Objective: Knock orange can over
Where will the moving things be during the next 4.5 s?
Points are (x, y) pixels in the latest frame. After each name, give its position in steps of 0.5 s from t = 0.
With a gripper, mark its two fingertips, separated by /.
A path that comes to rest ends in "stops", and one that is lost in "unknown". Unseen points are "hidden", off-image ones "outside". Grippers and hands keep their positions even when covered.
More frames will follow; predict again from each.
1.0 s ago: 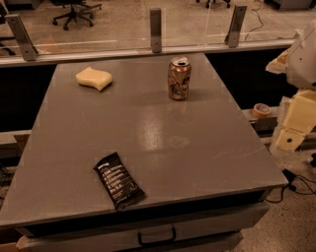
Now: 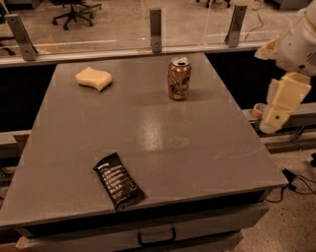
orange can: (179, 79) (179, 79) (179, 79) (179, 79) (179, 79) (176, 79) (159, 91) (144, 102) (142, 104) (143, 105)
robot gripper: (256, 54)/(266, 130) (241, 52)/(245, 116) (227, 49)/(223, 102) (216, 52)/(207, 94) (204, 63)/(196, 100) (187, 70)/(182, 107) (169, 68)/(172, 108) (159, 62)/(169, 104) (168, 50)/(176, 95) (194, 29)/(197, 80)

